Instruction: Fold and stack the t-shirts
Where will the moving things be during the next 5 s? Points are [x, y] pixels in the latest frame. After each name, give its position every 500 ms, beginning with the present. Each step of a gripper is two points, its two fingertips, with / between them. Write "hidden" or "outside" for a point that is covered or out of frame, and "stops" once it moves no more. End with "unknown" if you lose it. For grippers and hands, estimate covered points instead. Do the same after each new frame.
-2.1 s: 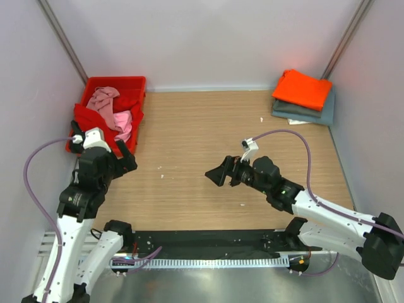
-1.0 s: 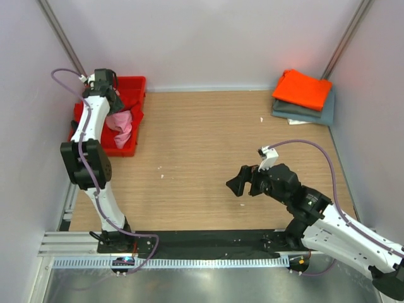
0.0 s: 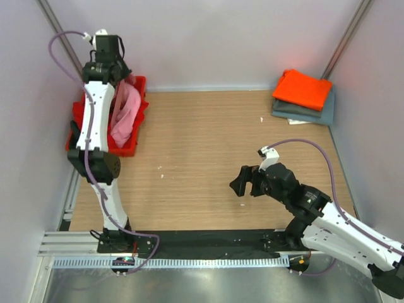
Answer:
salmon t-shirt: [117, 96] [173, 128] [205, 207] [206, 208] [206, 208] [198, 197] [198, 187] [207, 181] [207, 181] [211, 176] [219, 169]
light pink t-shirt: [126, 114] [121, 109] [124, 104] stops
robot's left gripper: [122, 72]/[122, 72] [112, 59]/[127, 50] [143, 154]/[163, 146] [133, 171]/[155, 165] [131, 170]/[153, 163] [131, 169]/[153, 163] [131, 169]/[152, 163] [135, 171]/[156, 166] [175, 193]/[192, 196] [179, 198]/[197, 201] [164, 187]/[180, 190]
robot's right gripper: [231, 183]/[250, 180] [241, 169]/[262, 169] [248, 162]/[271, 166] [209, 191]/[227, 189] [209, 211]/[224, 209] [210, 199]/[210, 199] [240, 137]/[247, 138] [245, 163]/[267, 166] [228, 189]/[249, 188] [229, 161]/[248, 163] [246, 145]/[246, 145]

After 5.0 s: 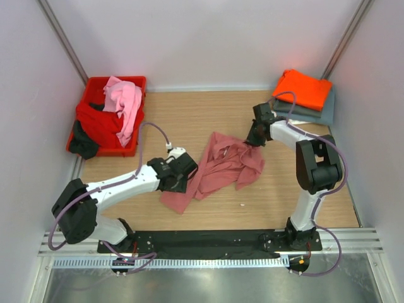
salmon t-shirt: [220, 168] [232, 162] [232, 162] [232, 162] [232, 162] [232, 162] [228, 160] [224, 159] [224, 159] [223, 157] [220, 158]
robot's left gripper: [163, 185]/[179, 187] [194, 187]/[207, 192] [214, 188]/[225, 193] [217, 184]/[225, 189] [218, 181]/[224, 184] [215, 182]/[215, 182] [185, 153]/[185, 153] [170, 165]/[170, 165] [170, 166]/[170, 166] [166, 166]/[166, 166] [153, 166]/[153, 166]
robot's right gripper: [249, 144]/[250, 144] [259, 138]/[279, 147] [266, 139]/[286, 149] [265, 143]/[286, 153] [264, 145]/[285, 154] [263, 146]/[284, 155] [272, 161]/[288, 174] [259, 174]/[270, 182] [244, 185]/[255, 188] [249, 167]/[249, 167] [268, 146]/[288, 157]

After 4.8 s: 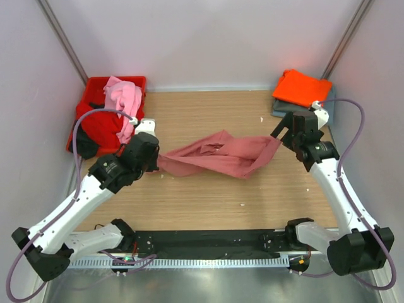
salmon t-shirt: [221, 155] [218, 162] [218, 162] [217, 162] [226, 150] [246, 160] [264, 189] [260, 185] [260, 174] [260, 165] [260, 165]
robot's left gripper: [153, 158]/[153, 158] [155, 168]/[155, 168] [155, 169]/[155, 169] [152, 168]/[152, 168] [146, 144]/[146, 144] [119, 134]/[119, 134] [105, 155]/[105, 155] [126, 102]/[126, 102] [145, 124]/[165, 121] [182, 147]/[203, 147] [208, 176]/[220, 177]
robot's right gripper: [276, 132]/[295, 144] [258, 167]/[276, 175] [257, 180]/[269, 186] [257, 175]/[258, 175] [284, 128]/[284, 128] [341, 122]/[342, 122] [381, 165]/[381, 165] [343, 83]/[344, 84] [256, 111]/[276, 117] [267, 122]/[289, 131] [267, 136]/[290, 143]

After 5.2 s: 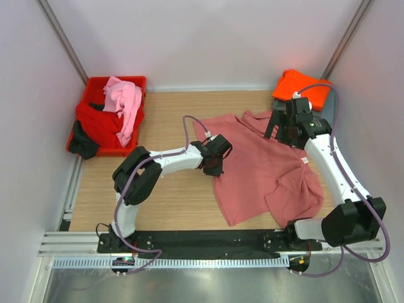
salmon t-shirt: [260, 165] [245, 167] [239, 167] [239, 167] [236, 167] [230, 169] [227, 172] stops
robot's left gripper: [217, 175]/[218, 175] [180, 175]/[180, 175] [156, 170]/[172, 167] [175, 204]/[187, 203] [176, 199]/[176, 199] [146, 194]/[151, 194] [138, 178]/[162, 178] [139, 172]/[162, 173] stops
robot's right gripper: [267, 136]/[290, 144] [265, 139]/[287, 146] [257, 140]/[278, 147] [257, 141]/[278, 147] [259, 141]/[281, 148] [256, 140]/[277, 146] [245, 116]/[258, 120] [239, 112]/[251, 116] [230, 105]/[241, 111] [231, 80]/[247, 86] [277, 89]/[286, 94]

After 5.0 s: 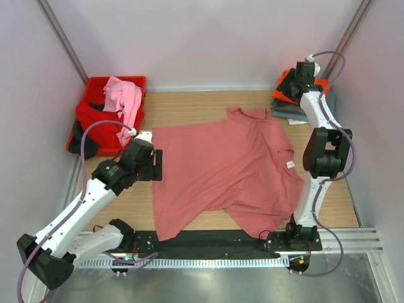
salmon t-shirt: [227, 172] [227, 172] [227, 172] [227, 171] [227, 170] [227, 170] [227, 170] [223, 167] [214, 158] [210, 153] [210, 153]
robot's left gripper: [141, 171]/[160, 172] [122, 171]/[142, 168] [123, 171]/[143, 168] [121, 171]/[141, 168] [119, 171]/[139, 166] [141, 164]/[161, 160] [169, 144]/[186, 142] [169, 133]/[184, 130] [157, 118]/[174, 114] [156, 111]/[178, 108] [134, 198]/[155, 188]
robot's right gripper: [277, 89]/[286, 94] [261, 108]/[269, 112] [259, 115]/[266, 119] [258, 114]/[259, 115] [247, 91]/[256, 98] [257, 82]/[271, 91] [249, 134]/[266, 138] [239, 121]/[256, 124] [226, 106]/[242, 111] [236, 98]/[255, 103] [247, 170]/[268, 175]

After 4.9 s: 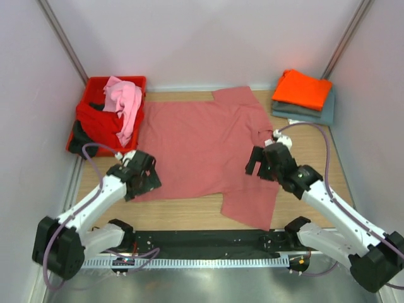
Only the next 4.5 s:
salmon t-shirt: [210, 153] [210, 153] [210, 153] [210, 153] [210, 152] [209, 150] [209, 141] [209, 137] [206, 134] [205, 133]
robot's left gripper: [135, 195]/[155, 186] [131, 207]/[145, 194] [138, 196]/[138, 195] [139, 181]/[139, 181] [139, 182]/[139, 182] [146, 189]/[146, 189] [147, 167]/[147, 167] [139, 157]/[139, 157] [138, 152]/[139, 152] [140, 147]/[140, 147]
robot's right gripper: [247, 167]/[268, 172] [248, 176]/[269, 182] [241, 202]/[263, 205] [247, 221]/[264, 224] [250, 223]/[251, 223] [258, 204]/[258, 204] [268, 166]/[268, 166] [252, 136]/[252, 136] [246, 124]/[247, 124] [251, 116]/[251, 116]

